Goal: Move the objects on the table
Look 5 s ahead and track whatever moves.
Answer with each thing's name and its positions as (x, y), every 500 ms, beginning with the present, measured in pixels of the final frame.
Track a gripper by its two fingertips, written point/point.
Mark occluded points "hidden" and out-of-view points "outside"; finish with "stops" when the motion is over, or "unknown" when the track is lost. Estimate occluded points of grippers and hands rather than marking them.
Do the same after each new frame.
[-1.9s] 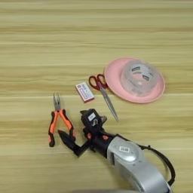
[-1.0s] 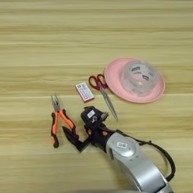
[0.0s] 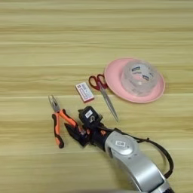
orange and black pliers: (63, 121) (63, 121) (64, 120) (96, 89) (129, 58) (168, 32) (176, 62) (183, 85) (184, 86) (184, 87) (185, 87)
black robot gripper: (65, 123)/(78, 110) (65, 122)/(73, 115) (67, 120)/(72, 115) (99, 91)/(105, 87) (132, 61)/(139, 59) (171, 37)/(179, 37) (180, 65)/(186, 64) (186, 87)/(191, 84) (183, 81)/(191, 78) (181, 76)/(191, 72) (176, 72)/(191, 68)

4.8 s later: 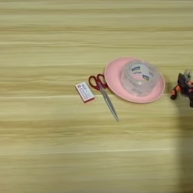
roll of clear tape: (140, 78) (140, 78) (140, 78) (140, 78) (140, 78) (140, 78) (141, 78) (140, 78) (139, 79) (138, 79) (144, 75)
black robot gripper: (180, 73)/(191, 69) (171, 70)/(191, 66) (162, 63)/(190, 61) (153, 49)/(181, 45) (144, 59)/(169, 52) (139, 71)/(160, 60) (138, 70)/(156, 61) (138, 69)/(152, 62) (141, 68)/(149, 64) (141, 68)/(148, 64) (148, 65)/(156, 61)

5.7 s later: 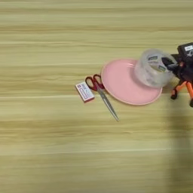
roll of clear tape: (156, 68) (186, 66) (190, 72) (186, 77) (183, 78) stops
black robot gripper: (162, 58)/(171, 55) (191, 57)/(191, 55) (191, 66)/(191, 63) (186, 72)/(191, 66) (188, 67)/(191, 60) (188, 56)/(191, 50) (170, 51)/(181, 46) (133, 54)/(152, 48) (105, 58)/(130, 52) (112, 68)/(136, 63) (114, 77)/(138, 73)

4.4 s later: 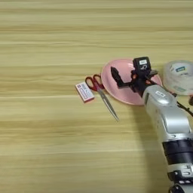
pink plate: (131, 82) (132, 82) (130, 87) (131, 93) (132, 99) (133, 102) stops
black robot gripper: (111, 67)/(135, 61) (114, 75)/(138, 71) (113, 85)/(136, 79) (114, 92)/(138, 86) (114, 98)/(139, 93) (113, 98)/(139, 92) (110, 87)/(136, 81) (107, 77)/(132, 69) (98, 77)/(122, 66) (87, 84)/(107, 70) (75, 91)/(93, 73)

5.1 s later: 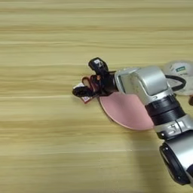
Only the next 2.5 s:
pink plate: (133, 102) (135, 103) (138, 103) stops
red-handled scissors: (97, 94) (93, 95) (89, 95) (87, 95) stops
small white and red box: (84, 93) (81, 94) (78, 94) (77, 94) stops
black robot gripper: (73, 92)/(90, 74) (71, 96)/(88, 77) (69, 100)/(86, 80) (68, 101)/(85, 82) (70, 100)/(84, 84) (73, 98)/(84, 87)

